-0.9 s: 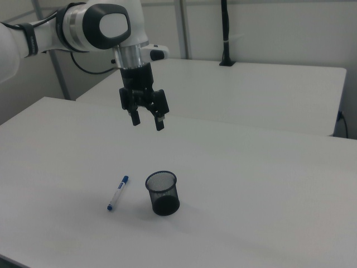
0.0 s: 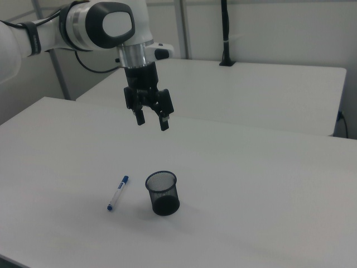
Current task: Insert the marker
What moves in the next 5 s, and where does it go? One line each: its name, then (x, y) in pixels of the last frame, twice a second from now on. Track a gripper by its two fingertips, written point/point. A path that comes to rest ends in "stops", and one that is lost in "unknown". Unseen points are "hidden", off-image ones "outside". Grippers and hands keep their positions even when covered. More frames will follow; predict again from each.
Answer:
blue and white marker: (118, 193) (118, 193) (118, 193) (118, 193) (118, 193) (118, 193) (118, 193) (118, 193) (118, 193) (126, 175) (137, 151)
gripper: (165, 129)/(144, 124) (166, 123)/(144, 118) (163, 121)/(141, 117) (177, 127)/(157, 123) (154, 139)/(131, 135) (148, 158)/(123, 156) (134, 174)/(114, 172) (128, 182)/(115, 182) (129, 184)/(121, 183) (128, 182)/(123, 182) (134, 142)/(129, 142)

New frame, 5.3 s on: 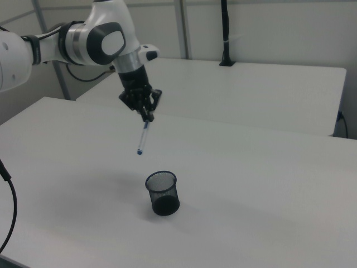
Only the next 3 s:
blue and white marker: (144, 135) (151, 148) (159, 161) (164, 173) (165, 181) (165, 184) (166, 184)
gripper: (151, 121)/(146, 121) (172, 132)/(167, 132) (175, 151)/(170, 150) (172, 157)/(167, 156) (176, 163)/(159, 159) (164, 128)/(139, 123) (122, 112)/(97, 108)

